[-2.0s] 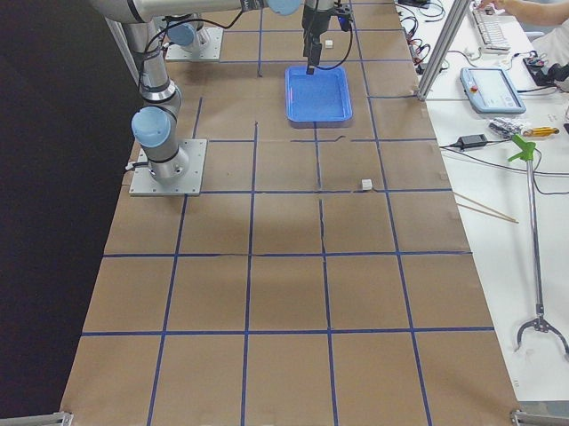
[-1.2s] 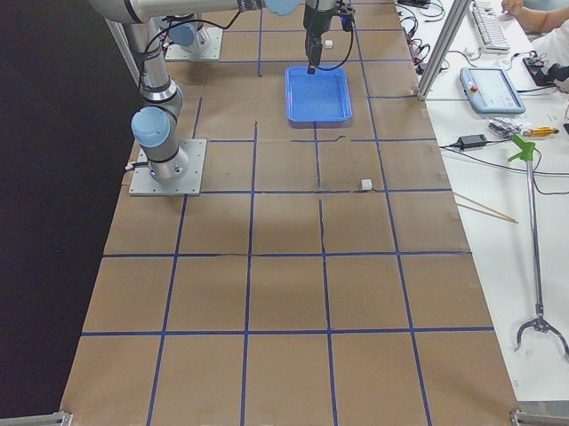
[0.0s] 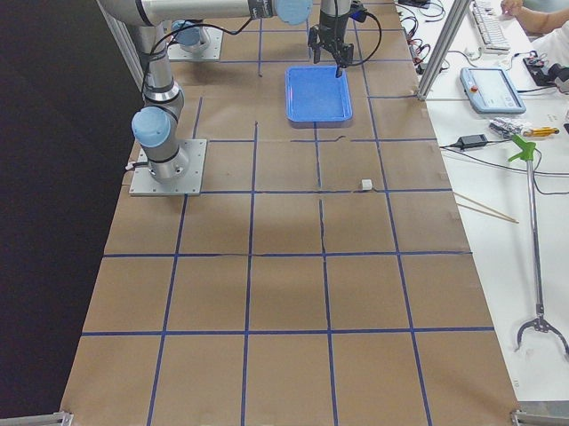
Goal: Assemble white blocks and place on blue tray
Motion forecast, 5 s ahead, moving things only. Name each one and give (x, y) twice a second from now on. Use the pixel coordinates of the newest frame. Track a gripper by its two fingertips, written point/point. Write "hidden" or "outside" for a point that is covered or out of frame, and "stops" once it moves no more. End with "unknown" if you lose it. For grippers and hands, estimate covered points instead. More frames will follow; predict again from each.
small white block: hidden hidden hidden hidden hidden (317, 72) (315, 79) (313, 87) (312, 90) stops
robot's left gripper: (321, 26)/(321, 38) (323, 35)/(322, 46) (325, 40)/(325, 46) (328, 37)/(326, 41) (327, 52)/(321, 55) (317, 71)/(310, 73) (314, 82)/(307, 83) (314, 88)/(307, 88) (313, 90)/(305, 90) (317, 86)/(301, 87) (314, 62)/(293, 63)
robot's right gripper: (319, 67)/(340, 79) (335, 97)/(363, 102) (366, 121)/(395, 119) (368, 148)/(395, 148) (356, 169)/(381, 169) (352, 179)/(375, 179) (352, 183)/(376, 181) (353, 183)/(374, 181) (357, 183)/(370, 181) (362, 181)/(371, 180) (367, 170)/(376, 169)

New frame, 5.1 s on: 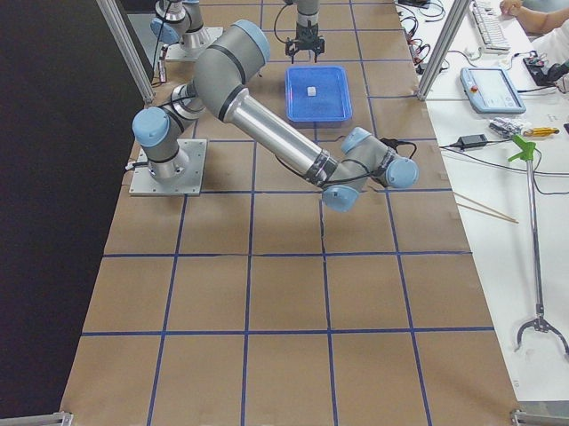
robot's left gripper: (312, 58)/(292, 59) (297, 20)/(275, 21) outside outside outside stops
robot's right gripper: (367, 168)/(376, 167) (354, 138)/(363, 138) (337, 110)/(346, 109) (326, 91)/(334, 90) (315, 93)/(323, 93) (310, 92)/(318, 92) stops

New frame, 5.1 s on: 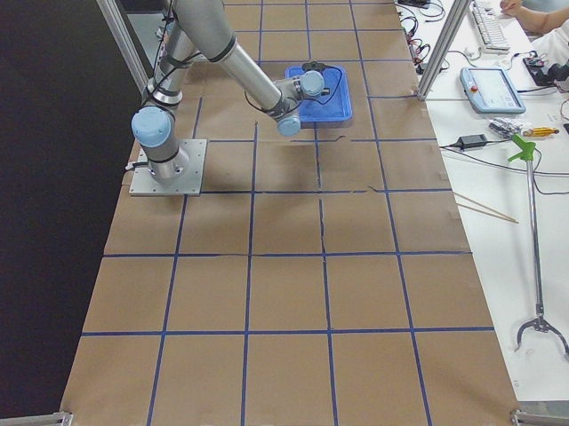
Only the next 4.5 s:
robot's right gripper: (308, 92)/(316, 92) (307, 92)/(315, 93) (306, 92)/(316, 93) (303, 91)/(320, 92) (306, 88)/(326, 90) (310, 85)/(330, 89) (315, 84)/(337, 90) (322, 80)/(339, 95) (313, 68)/(316, 85) (310, 60)/(308, 76)

